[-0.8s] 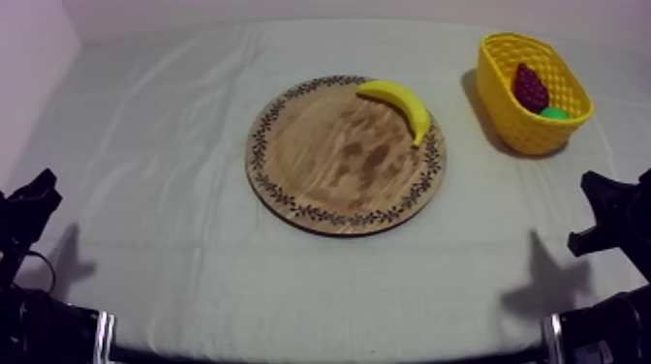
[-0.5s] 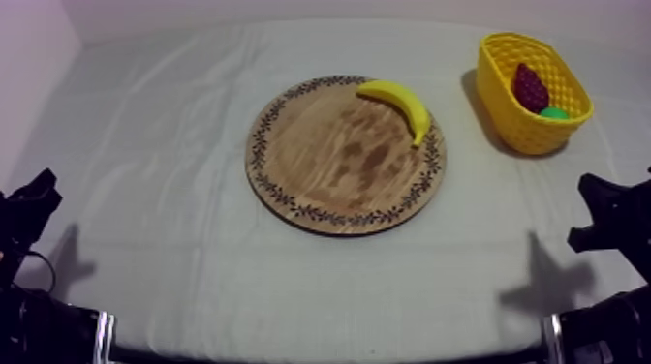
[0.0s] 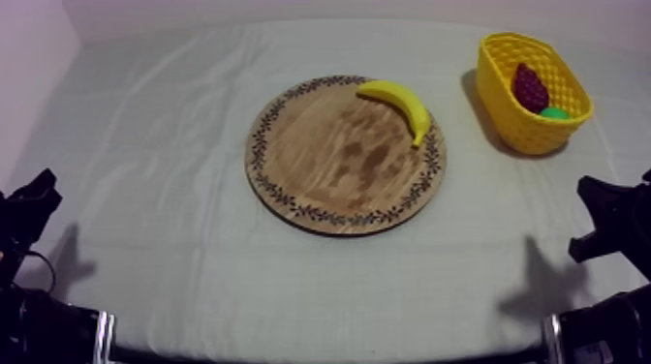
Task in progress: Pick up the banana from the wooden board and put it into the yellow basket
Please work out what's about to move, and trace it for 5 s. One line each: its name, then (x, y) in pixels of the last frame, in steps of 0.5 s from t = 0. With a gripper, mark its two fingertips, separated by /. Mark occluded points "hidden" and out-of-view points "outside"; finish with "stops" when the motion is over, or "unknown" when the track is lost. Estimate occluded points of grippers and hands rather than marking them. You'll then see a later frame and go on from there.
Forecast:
yellow banana: (402, 104) (402, 104) (402, 104) (402, 104) (402, 104) (402, 104) (402, 104) (402, 104) (402, 104) (398, 105) (433, 76)
robot's right gripper: (591, 193)/(592, 192) (608, 136)/(608, 136) (598, 11)/(599, 11) outside (447, 19)/(447, 18) (438, 85)/(439, 84) (420, 104)/(461, 66) (404, 105)/(445, 70) (393, 118)/(432, 85) (398, 116)/(416, 100) (429, 88)/(446, 73)

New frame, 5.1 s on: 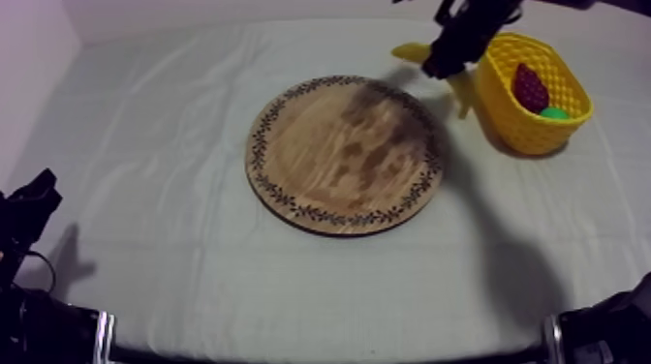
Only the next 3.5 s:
yellow banana: (442, 69) (527, 45) (532, 67) (522, 89) (519, 94) stops
robot's right gripper: (447, 78)/(464, 64) (544, 47)/(562, 34) (544, 66)/(561, 56) (534, 85)/(559, 70) (573, 86)/(575, 85) (605, 160)/(605, 160) (602, 205)/(603, 205) (603, 188)/(604, 188)

